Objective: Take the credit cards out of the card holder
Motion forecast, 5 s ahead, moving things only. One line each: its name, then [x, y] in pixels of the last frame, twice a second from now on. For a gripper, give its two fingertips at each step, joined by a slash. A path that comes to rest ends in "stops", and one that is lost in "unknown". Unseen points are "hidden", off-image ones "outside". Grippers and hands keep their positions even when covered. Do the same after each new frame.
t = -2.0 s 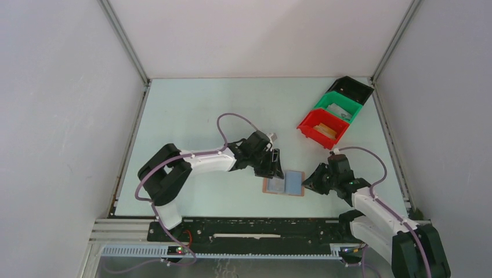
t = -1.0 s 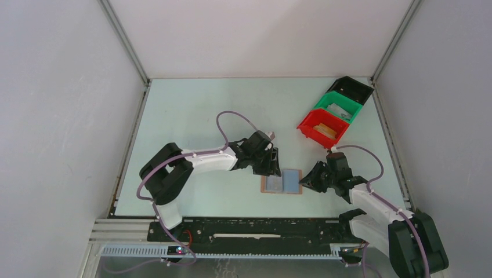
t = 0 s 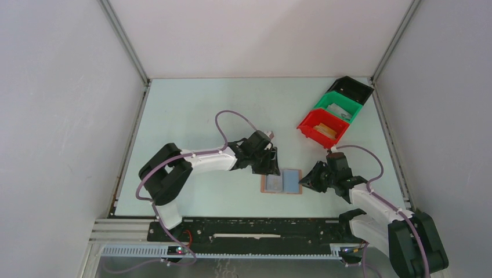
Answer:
white card with black stripe: [274, 181] [274, 181] [276, 181] [279, 181] [282, 181] [288, 181] stops
robot's left gripper: [269, 174]/[279, 174] [269, 174]/[279, 174] [270, 175]/[280, 175] [275, 173]/[285, 173] [282, 174]/[291, 174] [289, 179]/[297, 177] [283, 175]/[292, 174] [283, 177]/[292, 176] [281, 179]/[290, 178] stops
robot's right gripper: [300, 182]/[303, 184] [300, 182]/[303, 184] [300, 182]/[303, 184] [300, 182]/[303, 184] [300, 182]/[303, 184] [305, 182]/[307, 184] [299, 179]/[301, 180] [296, 179]/[298, 180] [294, 177]/[296, 179] stops

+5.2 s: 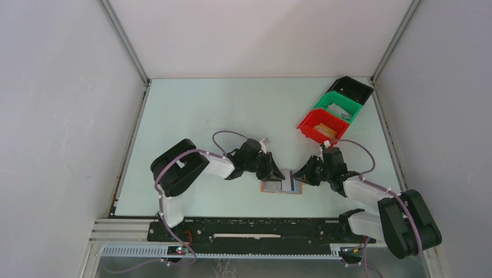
white card with black stripe: [288, 180] [288, 180] [287, 180] [282, 178] [275, 172] [278, 166] [284, 154] hidden hidden hidden hidden
robot's left gripper: [283, 179]/[285, 178] [285, 178]/[288, 176] [285, 179]/[285, 179] [278, 175]/[278, 175] [271, 168]/[271, 168] [276, 164]/[276, 164] [273, 163]/[277, 161] [255, 153]/[263, 151] [249, 157]/[257, 156] stops
robot's right gripper: [293, 177]/[295, 178] [293, 177]/[295, 178] [293, 177]/[295, 178] [294, 178]/[295, 179] [288, 168]/[293, 171] [282, 164]/[284, 166] [284, 158]/[284, 158] [321, 112]/[321, 112] [342, 99]/[342, 99] [342, 108]/[342, 108] [334, 108]/[341, 101]

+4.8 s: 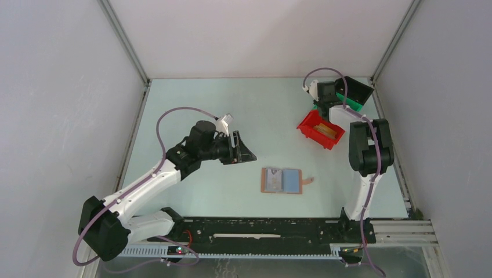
robot's left gripper: [247, 159]/[255, 157] [247, 159]/[256, 158] [252, 169]/[263, 168] [257, 178]/[266, 177] [262, 175]/[271, 175] [262, 179]/[270, 179] [265, 177]/[273, 178] [267, 179]/[270, 179] [269, 177]/[269, 177] stops
robot's right gripper: [335, 109]/[339, 105] [334, 101]/[343, 95] [311, 111]/[326, 110] [289, 172]/[291, 173] [282, 173]/[284, 174] [281, 177]/[283, 178] [282, 179]/[284, 180] [281, 179]/[281, 179] [283, 180]/[283, 180] [286, 181]/[286, 181] [287, 181]/[289, 183]

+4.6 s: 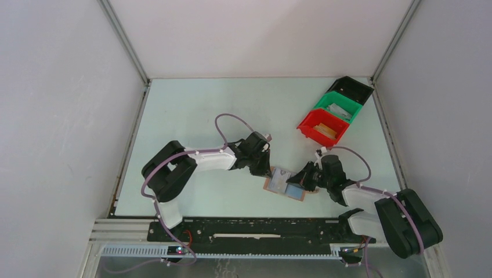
grey patterned card: [280, 181] [281, 182] [282, 182] [286, 181] [290, 183] [284, 182] [280, 181] [282, 182] [286, 183] [294, 184] [305, 161]
robot's right gripper: [287, 181]/[287, 181] [286, 180]/[289, 183] [288, 182]/[288, 182] [295, 181]/[295, 181] [300, 185]/[300, 185] [289, 181]/[289, 181] [287, 181]/[287, 181] [289, 182]/[289, 182] [293, 185]/[293, 185] [300, 185]/[300, 185] [304, 170]/[304, 170]

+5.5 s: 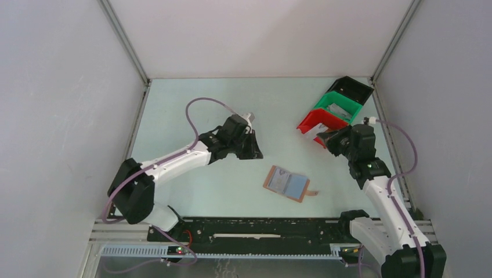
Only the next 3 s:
grey patterned card: [316, 132] [342, 112] [348, 106] [342, 108] [339, 111] [339, 111] hidden
robot's left gripper: [261, 157]/[262, 157] [253, 162]/[254, 162] [250, 162]/[251, 162] [248, 162]/[249, 162] [246, 160]/[247, 160] [242, 156]/[243, 155] [230, 138]/[232, 138]
robot's right gripper: [319, 135]/[319, 135] [353, 106]/[353, 106] [354, 112]/[354, 112] [346, 107]/[346, 107] [342, 103]/[338, 110] [349, 84]/[344, 99] [315, 95]/[328, 105]

